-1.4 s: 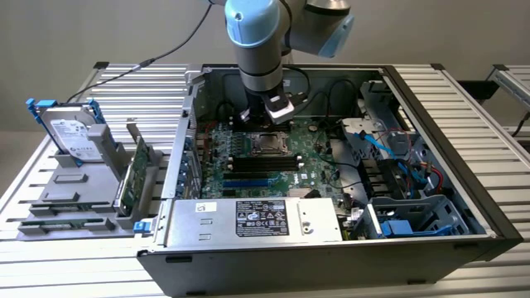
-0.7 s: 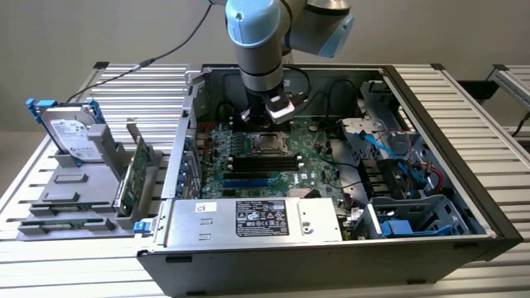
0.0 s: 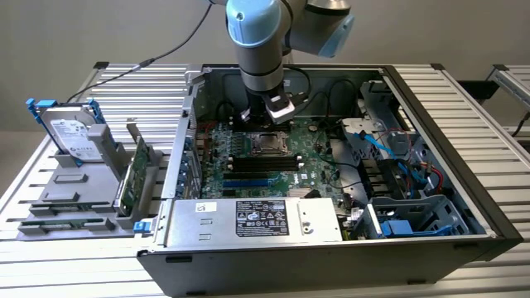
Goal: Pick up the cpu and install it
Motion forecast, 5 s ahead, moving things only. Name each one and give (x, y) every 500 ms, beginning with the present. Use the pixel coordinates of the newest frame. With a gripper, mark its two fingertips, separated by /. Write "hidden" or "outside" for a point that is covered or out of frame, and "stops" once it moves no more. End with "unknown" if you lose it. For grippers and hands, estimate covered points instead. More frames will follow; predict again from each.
gripper: (271, 130)/(271, 130) (271, 129)/(272, 128) (271, 128)/(272, 128) (271, 127)/(272, 127) (271, 125)/(271, 125) (271, 123)/(271, 123) (269, 121)/(269, 121) (268, 118)/(268, 118) (266, 113)/(266, 113) (262, 110)/(262, 110) (255, 110)/(256, 110)

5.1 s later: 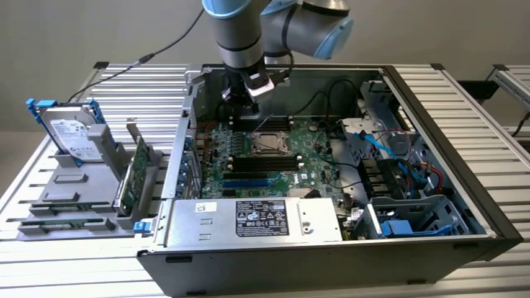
gripper: (254, 110)/(255, 110) (252, 113)/(252, 113) (252, 116)/(252, 116) (252, 118)/(253, 118) (252, 121)/(253, 121) (252, 123)/(253, 123) (253, 126)/(253, 126) (253, 127)/(254, 127) stops

